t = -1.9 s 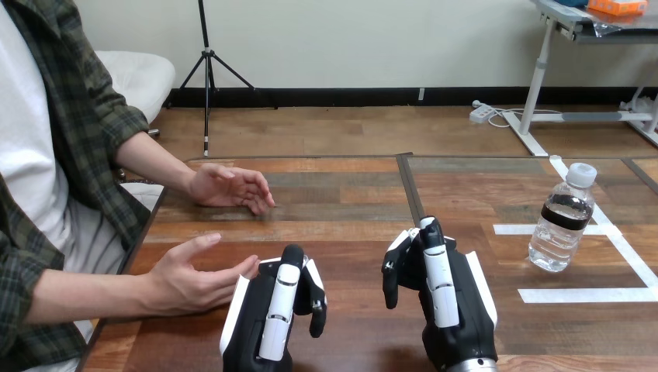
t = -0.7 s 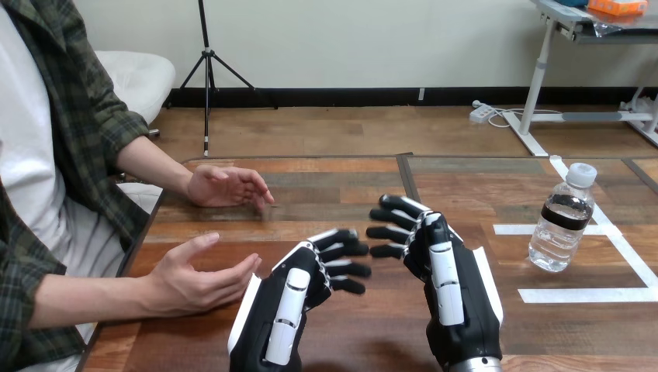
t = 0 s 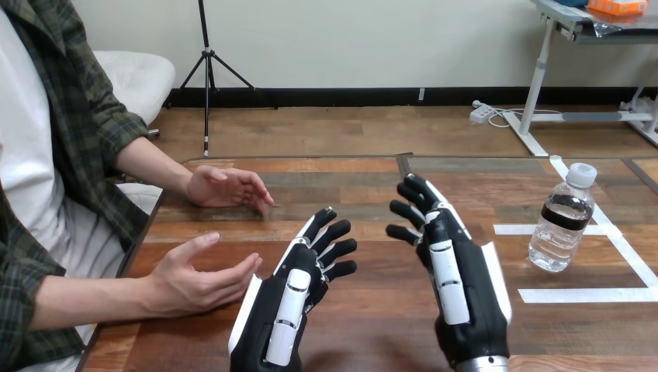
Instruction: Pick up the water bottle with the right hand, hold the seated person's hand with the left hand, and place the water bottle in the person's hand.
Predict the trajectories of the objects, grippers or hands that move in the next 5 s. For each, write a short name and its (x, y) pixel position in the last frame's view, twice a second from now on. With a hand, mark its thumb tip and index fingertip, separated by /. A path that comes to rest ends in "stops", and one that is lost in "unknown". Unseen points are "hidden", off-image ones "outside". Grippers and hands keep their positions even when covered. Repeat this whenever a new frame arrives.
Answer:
left robot hand: (301, 255)/(331, 212) (303, 254)/(330, 216) (304, 255)/(335, 218) stops
right robot hand: (439, 214)/(407, 180) (418, 209)/(425, 161) (436, 191)/(468, 116) (441, 179)/(497, 87) (459, 176)/(528, 86) (475, 175)/(554, 86) (486, 171)/(568, 81) (496, 166)/(571, 79) (504, 168)/(558, 89) (507, 191)/(545, 116) (499, 204)/(530, 131)

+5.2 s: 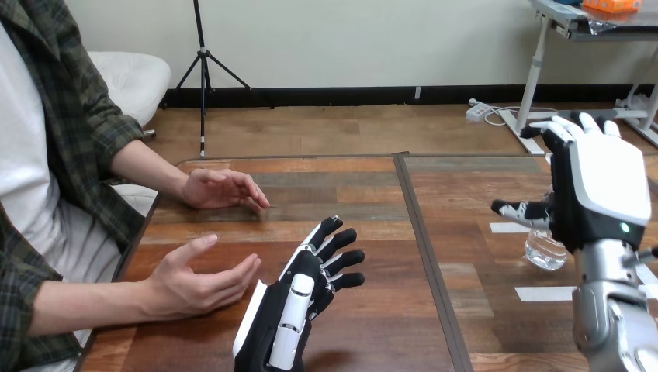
right robot hand: (495, 206)/(523, 133) (502, 198)/(527, 125) (512, 204)/(535, 133) (519, 216)/(543, 147) (521, 223)/(547, 157) (525, 223)/(550, 159) (525, 218)/(551, 162) (523, 211)/(547, 167) (519, 208)/(541, 172) (514, 206)/(537, 170) (507, 205)/(530, 166)

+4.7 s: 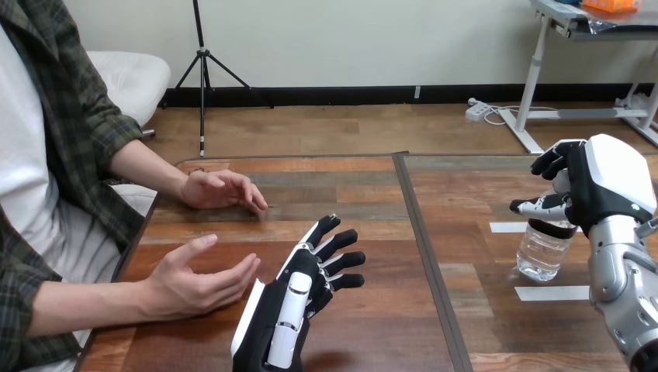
clear water bottle with black label: (550, 227) (550, 227) (543, 227) (535, 227) (527, 227) (527, 227) (526, 227) (526, 228) (524, 228) (507, 225) (490, 223)
right robot hand: (512, 206)/(535, 170) (504, 204)/(526, 164) (495, 202)/(527, 154) (485, 200)/(528, 144) (476, 197)/(528, 134) (474, 196)/(528, 133) (474, 193)/(529, 132) (477, 185)/(536, 129) (481, 181)/(543, 131) (473, 210)/(537, 175) (465, 232)/(522, 202)

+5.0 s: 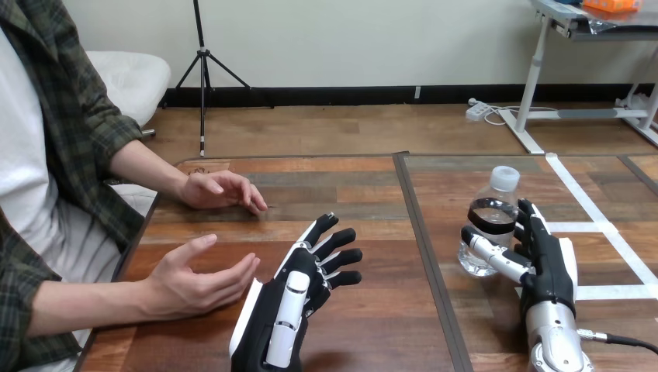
right robot hand: (465, 232)/(522, 202) (470, 228)/(527, 198) (469, 233)/(526, 204) (469, 233)/(525, 204) (466, 232)/(522, 202) (459, 227)/(517, 197) (455, 224)/(512, 194) (451, 223)/(509, 193) (450, 222)/(502, 195) (453, 220)/(492, 199) (455, 217)/(481, 203)

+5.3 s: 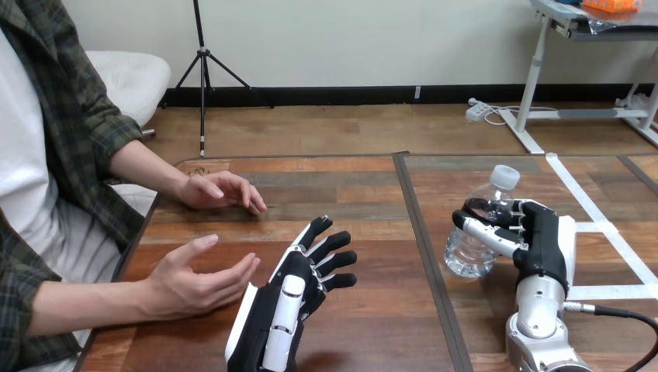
clear water bottle with black label: (482, 223) (480, 223) (478, 221) (476, 212) (469, 197) (461, 190) (454, 192) (447, 199) (440, 206) (435, 209) (433, 209)
left robot hand: (295, 257)/(327, 221) (294, 257)/(327, 220) (294, 257)/(326, 219) (292, 252)/(325, 214) (289, 247)/(321, 208) (294, 246)/(323, 203) (301, 252)/(313, 194) (292, 265)/(281, 184) (283, 277)/(248, 175) (253, 295)/(216, 186) (209, 317)/(184, 211)
right robot hand: (456, 216)/(474, 206) (454, 216)/(471, 206) (453, 214)/(469, 204) (450, 206)/(466, 193) (443, 195)/(459, 178) (433, 191)/(451, 172) (426, 194)/(445, 174) (419, 200)/(440, 180) (412, 207)/(435, 187) (407, 210)/(431, 189) (404, 210)/(429, 190)

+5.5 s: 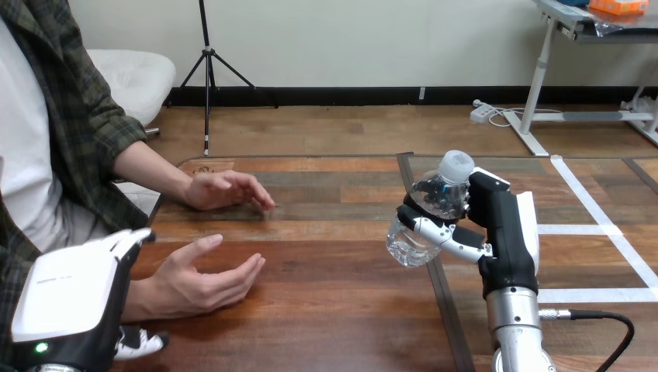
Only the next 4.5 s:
left robot hand: (164, 339)/(152, 236) (158, 347)/(146, 249) (156, 348)/(146, 255) (160, 341)/(155, 249) (163, 334)/(161, 245) (167, 328)/(167, 243) (167, 326)/(167, 244) (168, 325)/(167, 245) (170, 326)/(167, 249) (171, 328)/(165, 256)
human hand on the left: (221, 237)/(260, 255) (221, 237)/(260, 255) (222, 238)/(261, 255) (225, 239)/(263, 255) (226, 240)/(264, 255) (227, 240)/(264, 256) (229, 237)/(267, 252) (232, 232)/(270, 247) (238, 229)/(276, 244) (244, 227)/(281, 241)

